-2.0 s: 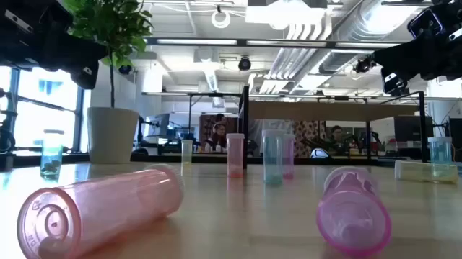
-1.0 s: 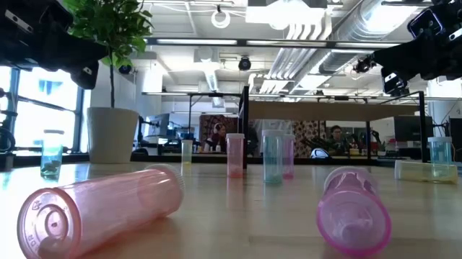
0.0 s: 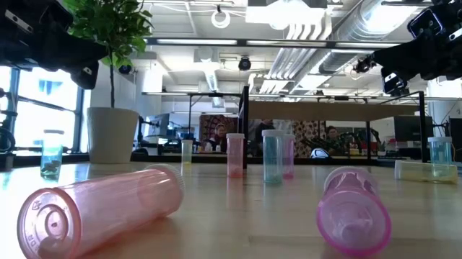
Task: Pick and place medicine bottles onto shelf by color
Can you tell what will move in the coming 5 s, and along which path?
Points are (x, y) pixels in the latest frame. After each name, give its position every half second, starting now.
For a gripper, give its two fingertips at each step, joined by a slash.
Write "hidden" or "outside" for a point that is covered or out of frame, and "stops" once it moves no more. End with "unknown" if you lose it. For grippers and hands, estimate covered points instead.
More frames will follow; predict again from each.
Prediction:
robot's right gripper: (372, 58)/(372, 58) (372, 59)/(372, 59) (372, 58)/(372, 58) (372, 57)/(372, 57) (372, 56)/(372, 56) (366, 60)/(366, 60) (365, 56)/(365, 56) (368, 19)/(368, 19) (347, 19)/(346, 20) (322, 37)/(321, 51) (309, 61)/(306, 75)

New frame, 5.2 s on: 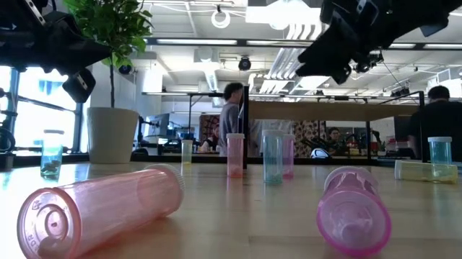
purple pill bottle: (288, 157) (288, 157) (288, 157) (288, 157) (288, 155) (285, 135) (282, 81) (305, 74) (327, 66) (347, 63) (353, 79)
robot's right gripper: (297, 59)/(295, 71) (282, 85)/(280, 91) (281, 126)/(280, 127) (282, 140)/(281, 140) (282, 140)/(281, 140) (279, 122)/(280, 124) (280, 58)/(284, 62) (304, 37)/(308, 39) (330, 40)/(335, 40) (343, 65)/(348, 64) (353, 84)/(360, 83)

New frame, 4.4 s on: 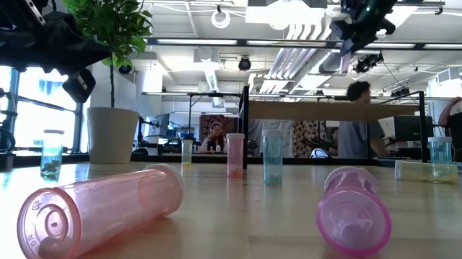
purple pill bottle: (346, 60) (352, 76) (358, 92) (362, 102) stops
robot's left gripper: (115, 54)/(115, 54) (115, 54)/(115, 54) (115, 54)/(115, 54) (115, 54)/(115, 54) (115, 54)/(115, 54) (115, 54)/(115, 54) (116, 55)/(116, 55) (119, 60)/(115, 50) (105, 44)/(95, 30) (90, 18)/(80, 5) (96, 41)/(91, 27)
robot's right gripper: (342, 57)/(347, 57) (352, 82)/(358, 81) (354, 93)/(361, 91) (355, 99)/(362, 97) (353, 99)/(365, 96) (356, 96)/(368, 93) (353, 84)/(365, 83) (337, 59)/(348, 63) (311, 28)/(320, 37) (311, 24)/(320, 33) (311, 24)/(319, 33)

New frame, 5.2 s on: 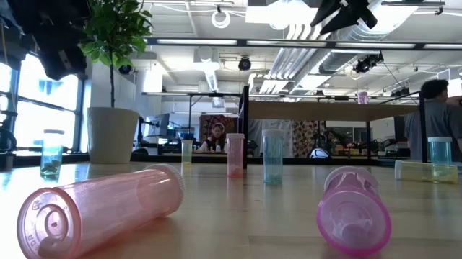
robot's left gripper: (93, 36)/(87, 20) outside (56, 25)/outside (48, 47)/outside (28, 107)/outside (29, 132)/outside (47, 168)/outside (39, 188)/outside (47, 210)/outside (35, 213)/outside (41, 179)/outside
robot's right gripper: (311, 27)/(320, 34) (311, 28)/(319, 35) (311, 27)/(319, 35) (311, 27)/(319, 35) (310, 26)/(318, 33) (310, 25)/(318, 33) (308, 23)/(315, 31) (307, 22)/(315, 31) (307, 22)/(315, 31) (307, 23)/(315, 31) (303, 15)/(310, 26)

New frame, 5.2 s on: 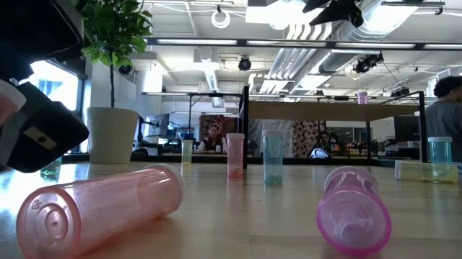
red pill bottle: (1, 108) (99, 74) (196, 40) (275, 12) (280, 9) (284, 6) (288, 4) (291, 2) (290, 1) (285, 9) (280, 17)
robot's left gripper: (52, 183)/(18, 169) (121, 154)/(103, 135) (246, 80)/(244, 58) (308, 29)/(310, 14) (305, 20)/(308, 10) (297, 13)/(300, 5) (300, 6)/outside (298, 10)/(302, 1) (299, 9)/outside (296, 16)/(299, 7) (289, 28)/(293, 20)
robot's right gripper: (303, 14)/(309, 24) outside/(308, 5) outside outside outside (313, 7)/(319, 22) (304, 19)/(314, 33) (298, 11)/(307, 27) (296, 7)/(304, 23) (305, 2)/(313, 19) outside

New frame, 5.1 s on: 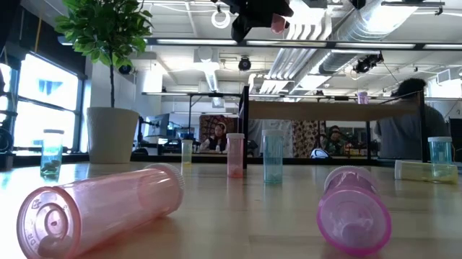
red pill bottle: (279, 18) (279, 20) (279, 19) (281, 18) (282, 18) (282, 19) (283, 22) (286, 23) (293, 22) (288, 31) (276, 53)
robot's left gripper: (289, 27)/(293, 20) (287, 30)/(291, 24) (287, 27)/(292, 21) (289, 24)/(293, 18) (288, 24)/(293, 18) (288, 24)/(293, 18) (288, 24)/(296, 15) (280, 34)/(292, 22) (263, 34)/(274, 23) (249, 22)/(257, 11) (250, 34)/(257, 23)
robot's right gripper: outside outside outside/(281, 8) outside/(278, 10) outside/(278, 8) (277, 1)/(278, 8) (277, 3)/(278, 10) (281, 5)/(283, 11) (290, 11)/(292, 15) (283, 22)/(286, 25) (271, 44)/(274, 46)

